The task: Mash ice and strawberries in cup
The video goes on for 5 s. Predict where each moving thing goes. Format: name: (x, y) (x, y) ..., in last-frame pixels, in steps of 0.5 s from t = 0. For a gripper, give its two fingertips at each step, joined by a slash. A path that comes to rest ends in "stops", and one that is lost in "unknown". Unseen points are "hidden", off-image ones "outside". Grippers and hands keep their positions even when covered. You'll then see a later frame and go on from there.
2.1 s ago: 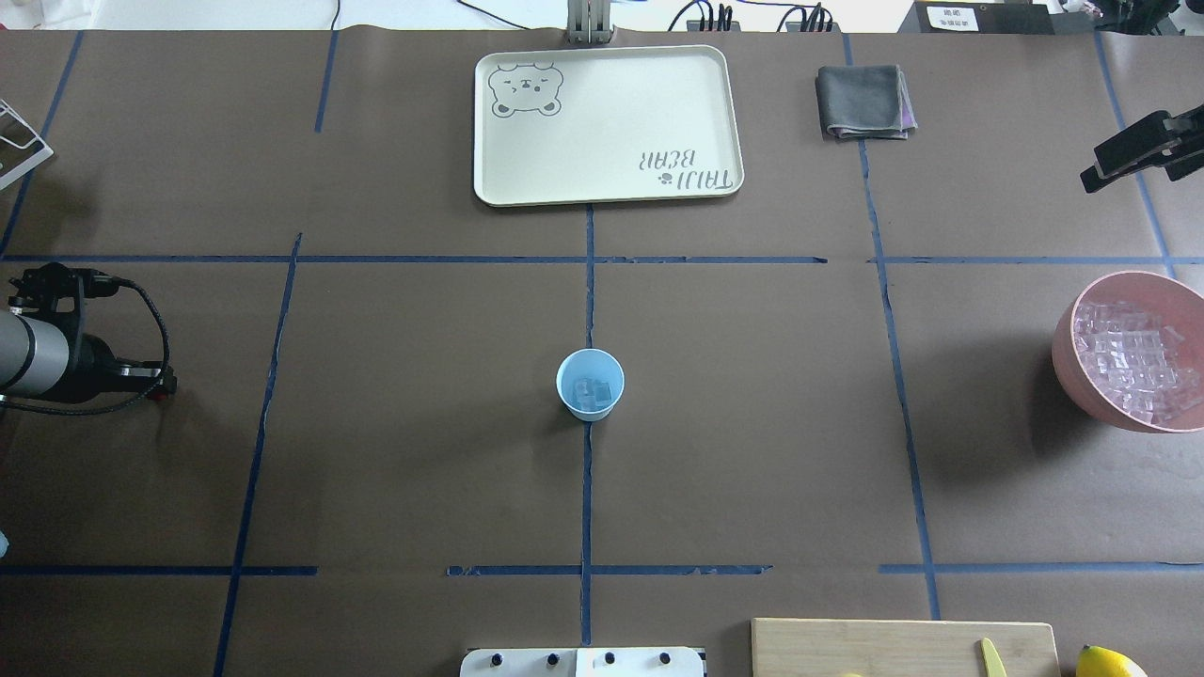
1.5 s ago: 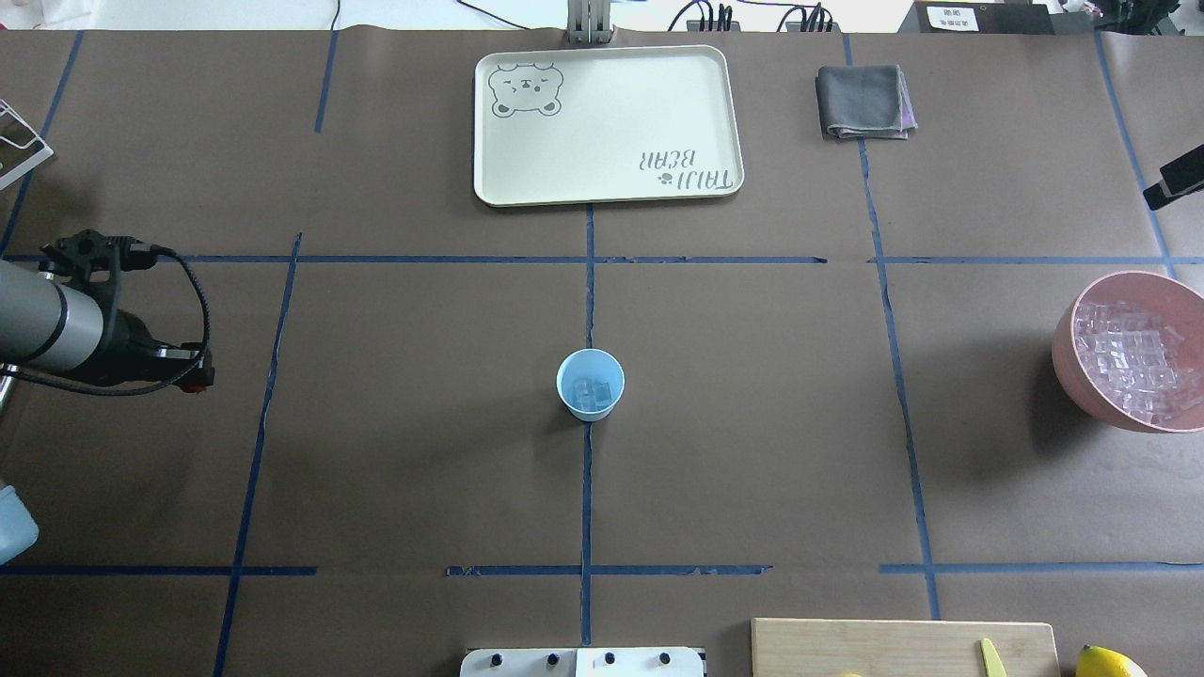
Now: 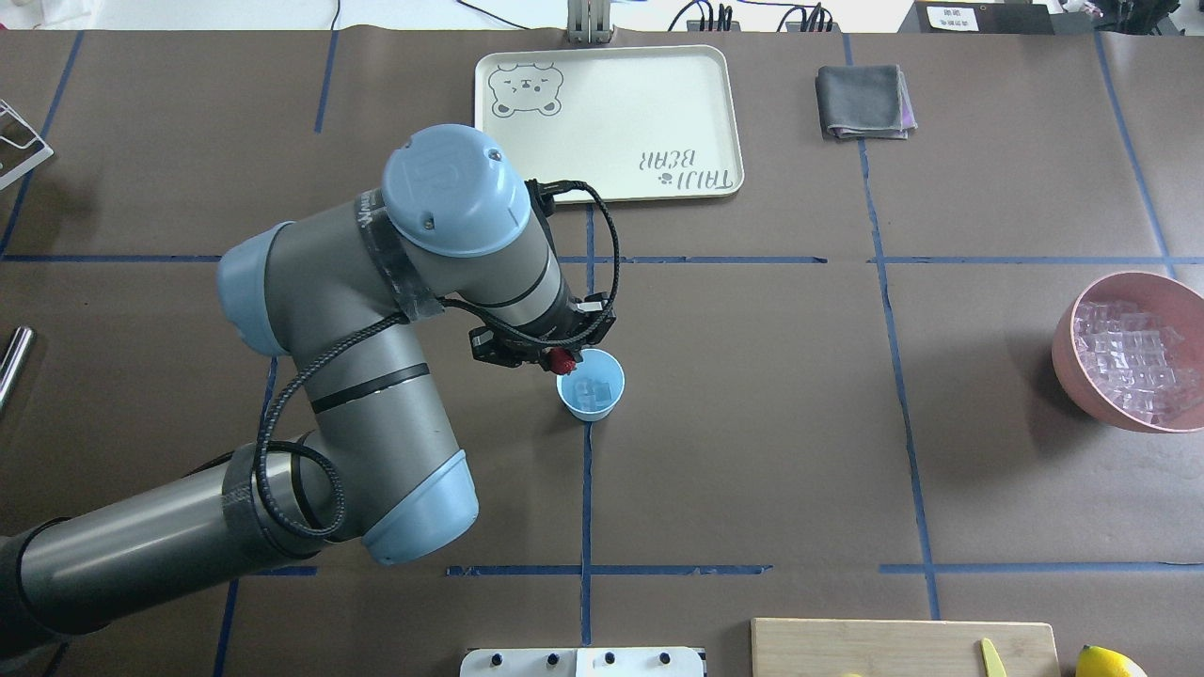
red strawberry: (561, 359) (579, 359) (584, 366) (586, 375) stops
robot's left gripper: (549, 361)/(575, 354) (570, 360)/(595, 354) (574, 374)/(599, 368) (562, 378)/(611, 367) (547, 376)/(623, 359) (472, 347)/(553, 335) (277, 302)/(360, 306) (18, 278)/(103, 292) outside outside outside/(29, 350)

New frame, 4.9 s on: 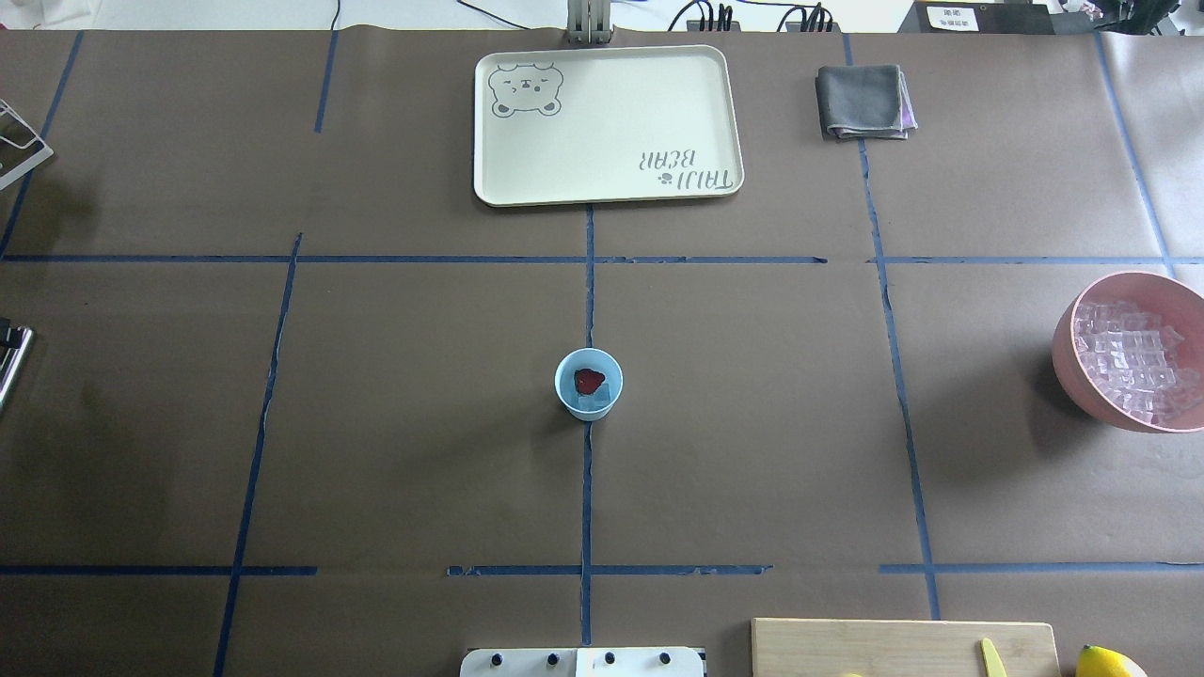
steel muddler with black tip: (8, 374) (8, 374) (8, 374) (9, 376) (22, 375) (79, 297) (155, 228) (292, 237) (402, 275) (492, 327) (550, 332)
robot's left gripper: outside/(18, 340) outside/(43, 370) outside/(41, 379) outside/(26, 383) (30, 356)/(50, 358) (70, 274)/(90, 280) (164, 191)/(186, 203) (299, 177)/(322, 191) (413, 250)/(436, 265) (493, 309)/(515, 323) (547, 301)/(570, 314)

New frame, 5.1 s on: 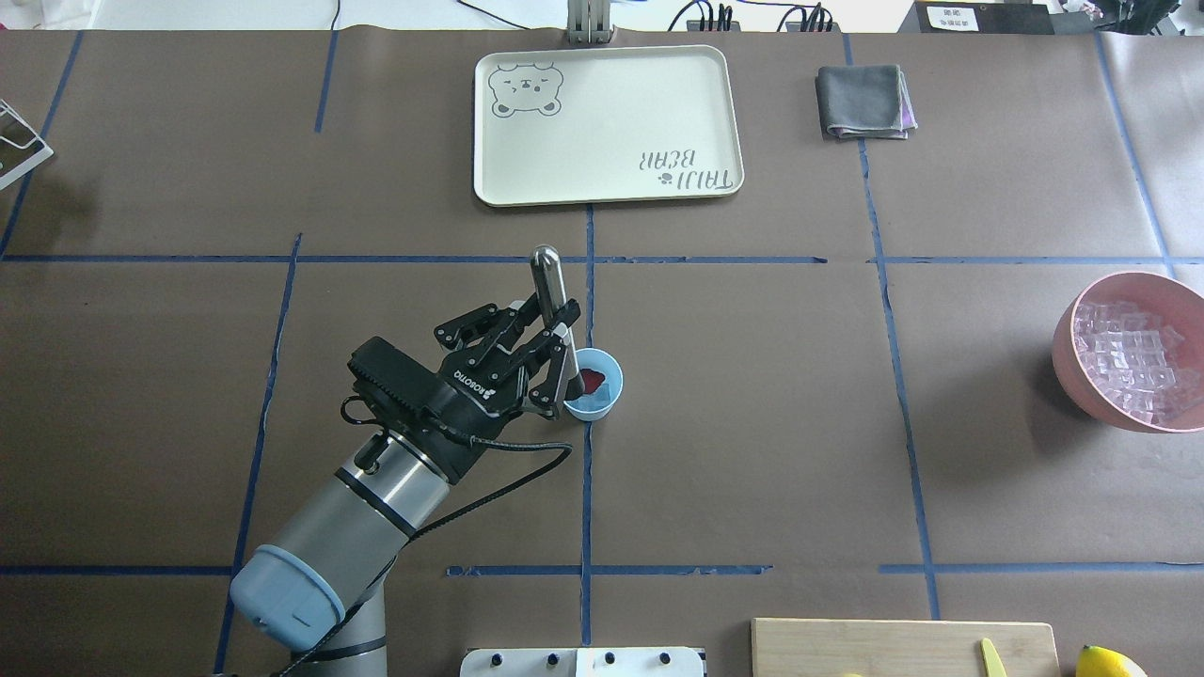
steel muddler with black tip: (559, 323) (569, 318) (573, 330) (572, 345) (580, 343) (586, 298) (559, 212) (415, 166) (218, 204) (105, 266) (55, 272)
robot's left gripper: (553, 291)/(576, 303) (560, 283)/(582, 295) (569, 290)/(590, 302) (569, 306)/(590, 317) (574, 307)/(595, 318) (586, 266)/(609, 278) (557, 171)/(582, 182) (415, 128)/(433, 131) (223, 178)/(240, 173) (111, 249)/(128, 245) (34, 294)/(53, 293)

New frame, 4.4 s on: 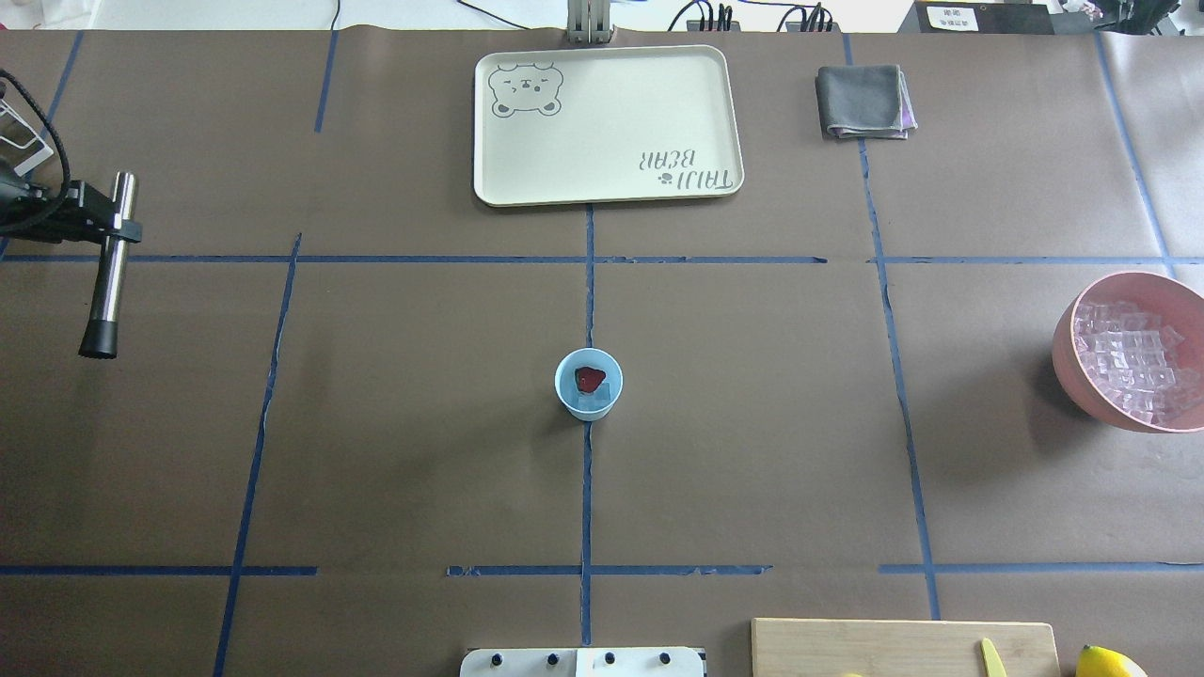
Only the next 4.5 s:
steel muddler with black tip: (111, 265) (61, 271) (11, 277) hidden (1, 283) (8, 327) stops
robot's left gripper: (123, 241)/(140, 237) (42, 289)/(61, 287) outside/(13, 311) outside/(4, 315) outside/(8, 317) outside/(19, 318) outside/(9, 324) outside outside outside

